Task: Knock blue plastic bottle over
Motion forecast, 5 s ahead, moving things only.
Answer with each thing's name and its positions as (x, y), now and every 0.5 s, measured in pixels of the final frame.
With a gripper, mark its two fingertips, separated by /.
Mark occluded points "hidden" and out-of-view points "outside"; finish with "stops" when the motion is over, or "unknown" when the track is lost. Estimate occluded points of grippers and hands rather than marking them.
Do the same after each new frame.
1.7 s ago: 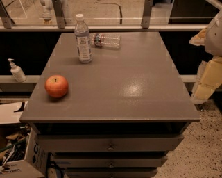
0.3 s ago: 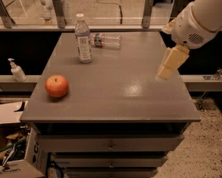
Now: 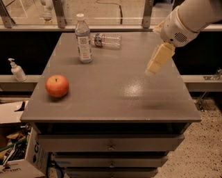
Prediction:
blue-tinted plastic bottle with white label: (83, 40) (83, 40) (83, 40) (83, 40) (83, 40) (83, 40) (83, 40) (83, 40) (80, 41) (76, 42) (70, 44)
robot gripper with yellow fingers: (148, 73)/(154, 30) (141, 68)/(148, 33) (135, 67)/(143, 36) (129, 67)/(137, 38) (121, 65)/(129, 35) (110, 61)/(119, 31) (100, 60)/(109, 31) (91, 60)/(99, 32) (79, 59)/(87, 33) (70, 55)/(77, 34) (66, 50)/(70, 38)

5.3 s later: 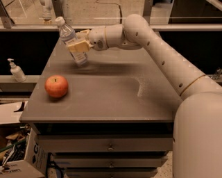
blue-tinted plastic bottle with white label: (72, 42) (82, 37) (91, 36) (100, 42) (106, 47) (109, 53) (113, 58) (114, 58) (114, 57) (113, 57) (114, 60)
robot gripper with yellow fingers: (68, 48)/(72, 36) (77, 44)/(81, 31) (87, 43)/(90, 30) (98, 50)/(98, 34) (104, 56)/(103, 40) (109, 61)/(105, 45) (113, 67)/(108, 51) (116, 67)/(108, 51) (116, 66)/(107, 49) (118, 66)/(105, 45) (125, 72)/(104, 36)

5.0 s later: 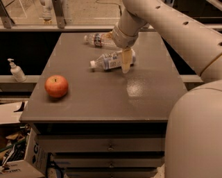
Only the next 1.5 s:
robot gripper with yellow fingers: (125, 72)/(104, 36) (129, 71)/(112, 34) (134, 70)/(123, 33) (137, 68)/(129, 33)

